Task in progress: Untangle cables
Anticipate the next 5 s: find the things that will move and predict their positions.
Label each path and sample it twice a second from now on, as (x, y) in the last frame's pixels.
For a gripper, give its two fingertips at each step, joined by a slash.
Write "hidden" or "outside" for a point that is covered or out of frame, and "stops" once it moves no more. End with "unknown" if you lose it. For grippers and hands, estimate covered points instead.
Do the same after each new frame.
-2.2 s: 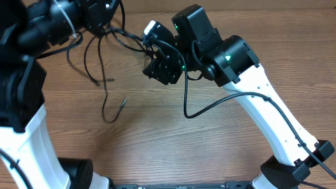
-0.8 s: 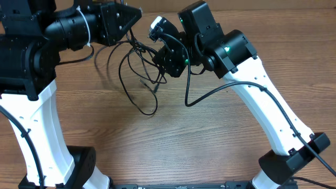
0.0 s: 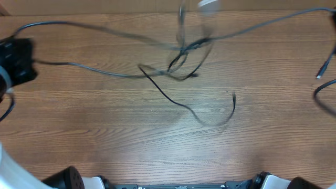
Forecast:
black cable with black plugs: (94, 48) (60, 66) (37, 83) (105, 57) (163, 50) (169, 58) (187, 44) (286, 26) (326, 36) (321, 32) (325, 20)
black cable with silver plugs: (231, 39) (152, 141) stops
black cable with black plugs: (189, 89) (165, 109) stops
robot's left gripper: (25, 44)/(25, 44) (26, 39)/(26, 39) outside (82, 13)/(82, 13) (161, 5)/(161, 5) (169, 7)/(169, 7) (139, 22)/(166, 21) (108, 37)/(149, 48) (107, 41)/(147, 56) (87, 1)/(134, 14) (98, 5)/(141, 17)
robot's right gripper: outside (291, 14)/(291, 14) (303, 9)/(304, 8) (235, 40)/(242, 34) (186, 84)/(192, 50) (164, 70)/(164, 64) (189, 34)/(189, 34) outside outside outside outside

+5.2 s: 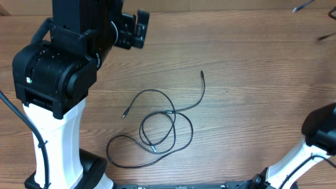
black cable with black plugs: (327, 15) (327, 40) (323, 45) (323, 54) (324, 51) (324, 51) (324, 51) hidden hidden (324, 51) (324, 51)
robot's left gripper: (98, 3)/(141, 14) outside outside outside outside/(135, 2) outside outside outside (4, 43)/(43, 29) (29, 42)/(67, 31) (37, 41)/(74, 32)
robot's right gripper: outside outside outside (333, 34)/outside outside (194, 48)/(218, 50) (180, 47)/(208, 44) outside (227, 36)/(245, 39) (154, 114)/(169, 95) (164, 128)/(174, 113)

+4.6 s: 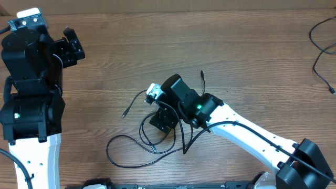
black cable with silver plugs: (152, 143) (152, 143) (152, 144) (155, 143) (190, 116) (226, 90) (255, 68) (266, 71) (296, 86) (271, 96) (273, 100)
robot's left gripper: (31, 42)/(68, 31) (38, 41)/(75, 33) (39, 43)/(76, 34) (38, 43)/(76, 34) (38, 43)/(76, 34) (42, 41)/(80, 33) (43, 41)/(80, 33) (51, 41)/(86, 33) (52, 43)/(86, 35) stops
robot's right gripper: (152, 121)/(164, 100) (165, 128)/(174, 114) (170, 124)/(170, 124) (158, 103)/(158, 103) (172, 27)/(172, 27) outside outside outside outside outside (300, 15)/(314, 23)

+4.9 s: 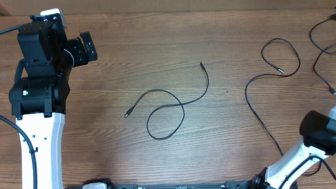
black cable with silver plugs: (273, 100) (273, 100) (273, 100) (274, 99) (272, 94) (269, 64) (262, 41) (247, 40) (243, 40) (243, 40) (241, 36)
robot's left gripper: (52, 44)/(87, 37) (55, 50)/(89, 43) (56, 53)/(90, 46) (57, 57)/(91, 50) (58, 58)/(91, 51) (58, 58)/(91, 51) (57, 56)/(91, 49) (62, 55)/(95, 48) stops
robot's right gripper: outside (253, 46)/(273, 54) (243, 85)/(261, 94) (252, 86)/(252, 86) (250, 74)/(250, 74) outside outside outside/(315, 1) (229, 8)/(240, 31) (238, 32)/(235, 54) (231, 31)/(231, 31)

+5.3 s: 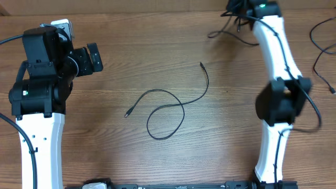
black cable with silver plugs: (239, 29) (263, 32) (311, 68) (326, 88) (325, 89) (321, 87) (318, 84) stops
black cable with black plugs: (169, 104) (169, 104) (169, 104) (169, 104) (169, 104) (169, 104) (169, 104) (169, 104) (169, 104) (166, 101) (163, 97)
robot's left gripper: (63, 56)/(96, 50) (64, 57)/(97, 51) (64, 57)/(97, 50) (64, 55)/(96, 48) (65, 53)/(97, 46) (65, 55)/(97, 48) (65, 56)/(97, 49) (66, 58)/(98, 51) (66, 58)/(98, 52) (67, 63)/(99, 58) (67, 63)/(99, 58)
robot's right gripper: outside outside outside outside outside (292, 49)/(310, 58) (240, 50)/(254, 54) (182, 103)/(193, 95) (168, 144)/(172, 131) (156, 144)/(156, 133) (159, 144)/(159, 144)

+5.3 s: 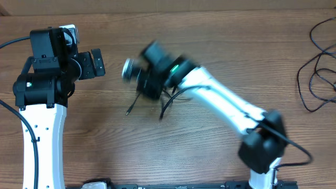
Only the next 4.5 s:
black cable with black plugs: (160, 94) (247, 42) (330, 55) (326, 96) (320, 93) (315, 91) (312, 89) stops
robot's left gripper: (67, 63)/(99, 58) (65, 59)/(97, 54) (66, 59)/(98, 54) (73, 65)/(102, 61) (75, 62)/(104, 57) (74, 59)/(104, 54) (75, 56)/(104, 51) (85, 43)/(115, 42) (86, 48)/(115, 47) (84, 49)/(114, 50)
robot's right gripper: (139, 89)/(139, 89) outside outside outside outside outside (323, 70)/outside outside (270, 27)/outside (252, 131)/(299, 106)

